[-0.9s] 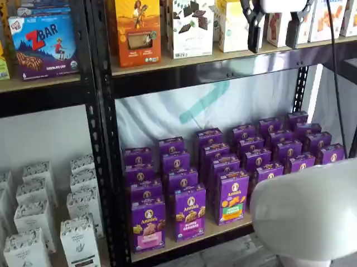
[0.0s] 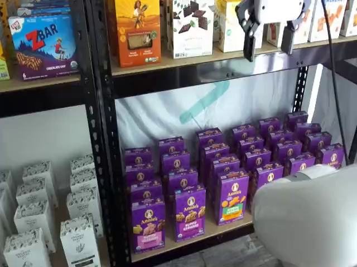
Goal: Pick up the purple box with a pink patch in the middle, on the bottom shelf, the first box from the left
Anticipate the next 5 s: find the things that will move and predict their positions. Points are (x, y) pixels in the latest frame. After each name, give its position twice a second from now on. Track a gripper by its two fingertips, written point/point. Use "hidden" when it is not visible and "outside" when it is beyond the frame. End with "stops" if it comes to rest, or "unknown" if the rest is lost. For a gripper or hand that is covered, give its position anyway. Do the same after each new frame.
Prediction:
white gripper with black fingers: (250, 61)/(288, 55) (239, 91)/(274, 84) (226, 121)/(260, 115) (216, 144)/(249, 137) (209, 160)/(240, 153) (201, 180)/(231, 173) (193, 200)/(222, 193) (188, 211)/(216, 204) (185, 220)/(212, 213) (175, 221)/(201, 214) (166, 218)/(191, 211)

